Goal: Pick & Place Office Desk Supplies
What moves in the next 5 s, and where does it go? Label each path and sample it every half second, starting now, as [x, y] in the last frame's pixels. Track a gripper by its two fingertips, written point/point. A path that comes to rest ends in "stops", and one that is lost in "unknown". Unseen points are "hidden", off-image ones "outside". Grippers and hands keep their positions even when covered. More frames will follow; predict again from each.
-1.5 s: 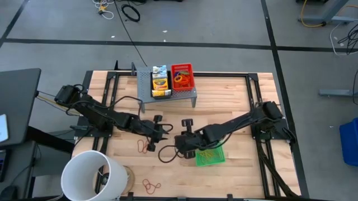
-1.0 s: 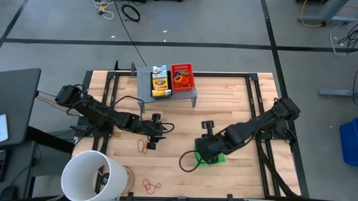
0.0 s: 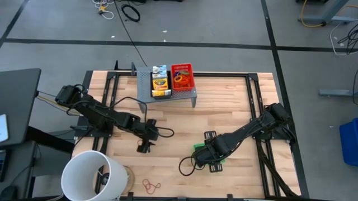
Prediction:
red rubber band: [143, 146] [144, 148] [145, 149] [146, 150] [158, 150] [170, 147] [176, 147] [179, 147] [179, 146] [180, 145] hidden
robot's left gripper: [158, 138]/[155, 145] [148, 141]/[146, 148] [150, 140]/[148, 147] [151, 141]/[151, 141] [169, 139]/[169, 139] [175, 140]/[175, 140] [180, 143]/[180, 143] [181, 143]/[181, 143] [180, 138]/[179, 142] [171, 131]/[169, 141] [166, 131]/[164, 141]
robot's right gripper: [210, 158]/[208, 149] [209, 157]/[208, 148] [208, 157]/[207, 149] [208, 157]/[206, 149] [190, 157]/[188, 148] [178, 152]/[178, 143] [177, 145]/[178, 137] [176, 143]/[176, 142] [176, 143]/[176, 143] [178, 142]/[178, 142] [195, 146]/[195, 146]

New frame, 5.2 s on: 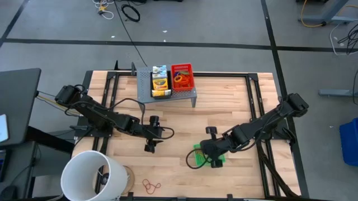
robot's left gripper: [165, 131]/[163, 141] [165, 133]/[163, 143] [164, 139]/[161, 149] [164, 140]/[160, 150] [163, 141]/[160, 151] [163, 141]/[160, 150] [163, 141]/[160, 150] [163, 141]/[160, 150] [163, 141]/[160, 150] [158, 154]/[153, 163] [156, 172]/[150, 181]
robot's right gripper: [203, 149]/[203, 149] [208, 158]/[208, 153] [209, 159]/[208, 149] [212, 157]/[210, 148] [210, 151]/[208, 142] [209, 151]/[206, 144] [209, 151]/[205, 146] [207, 148]/[204, 145] [208, 150]/[205, 145] [207, 148]/[205, 144] [207, 144]/[205, 140]

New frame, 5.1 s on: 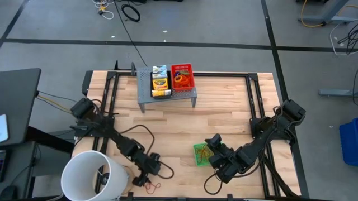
red rubber band: [151, 186] [151, 186] [151, 186] [151, 186] [151, 186] [151, 186] [153, 184] [156, 176] stops
robot's left gripper: [156, 175]/[151, 184] [157, 176]/[152, 185] [155, 175]/[150, 185] [156, 162]/[153, 171] [154, 166]/[150, 175] [154, 176]/[149, 184] [159, 161]/[156, 169] [164, 141]/[163, 147] [163, 167]/[159, 174] [160, 173]/[155, 180] [159, 173]/[159, 173]

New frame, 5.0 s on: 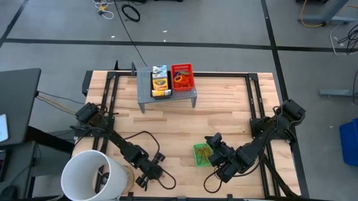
red rubber band: [153, 176] hidden hidden hidden hidden [176, 143] hidden hidden hidden hidden hidden
robot's left gripper: [159, 173]/[159, 173] [167, 158]/[167, 159] [176, 148]/[176, 148] [180, 142]/[180, 142] [183, 142]/[183, 142] [185, 141]/[185, 141] [183, 145]/[182, 150] [181, 136]/[179, 145] [182, 137]/[179, 147] [188, 147]/[183, 156] [192, 153]/[185, 159]
robot's right gripper: [206, 141]/[205, 137] [204, 143]/[203, 138] [194, 153]/[193, 146] [183, 149]/[183, 140] [177, 146]/[176, 138] [178, 144]/[178, 144] [181, 144]/[181, 144] [186, 143]/[186, 143] [202, 147]/[202, 147] [209, 155]/[208, 150] [212, 155]/[210, 146]

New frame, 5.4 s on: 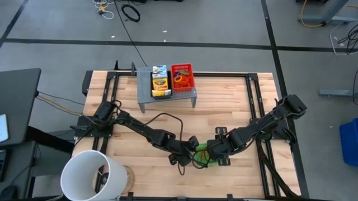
red rubber band: [207, 154] [208, 154] [207, 151] [206, 149] [204, 146] [201, 143] [199, 142] [199, 141] [199, 138] [199, 138] [198, 134]
red rubber band: [202, 154] [204, 154] [204, 151] [204, 149] [201, 146] [198, 144] [197, 143] [196, 141] [197, 139] [197, 138] [196, 135]
red rubber band: [206, 152] [207, 152] [207, 151] [207, 149] [204, 146] [202, 143] [201, 142] [200, 141] [201, 138] [201, 137] [200, 134]
green plastic basket: [209, 154] [210, 153] [208, 150] [206, 147] [203, 144] [200, 142] [198, 141] [198, 139] [199, 137] [198, 137] [197, 134]
robot's left gripper: [197, 151]/[190, 157] [199, 151]/[192, 156] [200, 150]/[194, 154] [197, 149]/[197, 149] [190, 147]/[190, 147] [189, 147]/[189, 147] [188, 148]/[188, 148] [188, 147]/[188, 148] [189, 145]/[189, 145] stops
robot's right gripper: [217, 152]/[216, 144] [222, 151]/[221, 142] [222, 150]/[222, 142] [222, 150]/[222, 141] [208, 150]/[207, 141] [217, 156]/[214, 145] [221, 141]/[218, 132] [217, 128]/[215, 119] [225, 123]/[224, 114] [225, 117]/[225, 112] [224, 117]/[224, 112]

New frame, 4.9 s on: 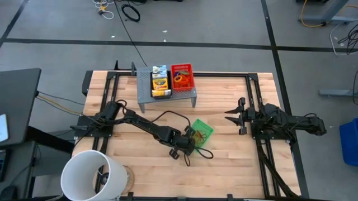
red rubber band: [199, 136] [197, 129] [197, 125] [196, 128] [192, 127] [188, 129] [180, 128] [167, 125] [155, 125] [148, 124] [145, 119]
red rubber band: [196, 136] [196, 130] [195, 126] [194, 129] [191, 128] [186, 130] [178, 130] [166, 126] [154, 126] [147, 125] [144, 120]
red rubber band: [200, 135] [199, 128] [198, 124] [198, 126] [194, 125] [189, 128] [181, 127] [168, 124] [156, 124] [149, 123] [146, 118]
green plastic basket: [197, 135] [196, 129] [196, 124] [197, 126] [193, 124] [189, 126] [180, 127] [167, 124] [154, 124] [148, 123] [145, 118]
robot's left gripper: [189, 143]/[189, 143] [189, 138]/[189, 138] [189, 134]/[189, 134] [191, 137]/[191, 137] [185, 137]/[185, 137] [185, 143]/[185, 143] [177, 142]/[176, 142] [165, 139]/[165, 139] [153, 140]/[153, 140] [147, 139]/[147, 139] [146, 133]/[146, 134]

